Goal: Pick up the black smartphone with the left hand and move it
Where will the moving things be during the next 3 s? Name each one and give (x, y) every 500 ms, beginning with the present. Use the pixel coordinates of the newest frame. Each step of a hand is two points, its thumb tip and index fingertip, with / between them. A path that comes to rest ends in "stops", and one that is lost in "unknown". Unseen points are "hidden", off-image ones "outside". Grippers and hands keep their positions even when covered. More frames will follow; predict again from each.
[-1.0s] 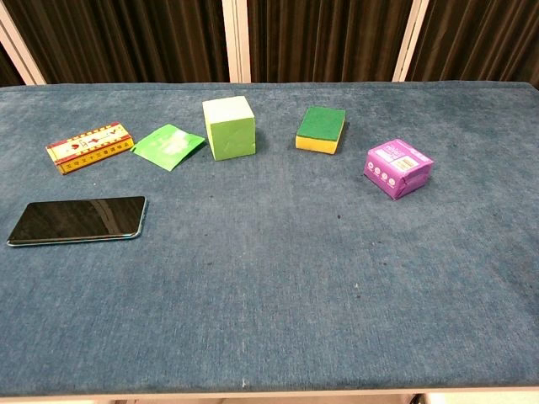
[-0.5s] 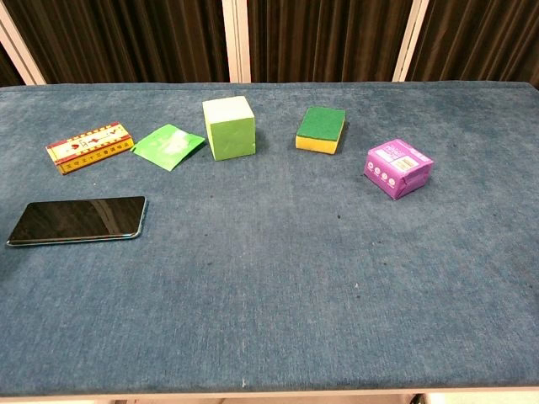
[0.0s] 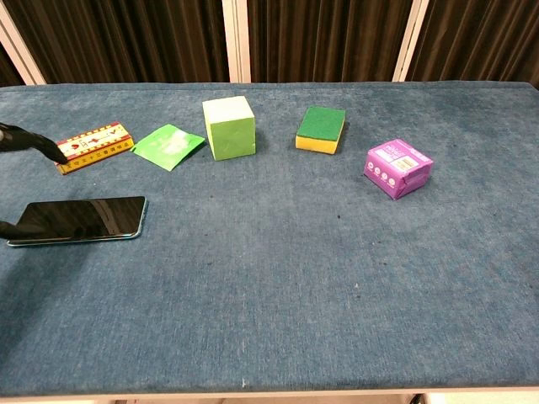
black smartphone with teal back: (79, 221) (79, 221) (79, 218) (81, 209) (116, 213) (152, 216) (172, 213)
left robot hand: (44, 231)/(66, 162) (81, 252)/(98, 191) (84, 249)/(95, 198) (80, 225)/(94, 200) (109, 217)/(133, 199) (141, 211)/(175, 188) (132, 178)/(163, 143)

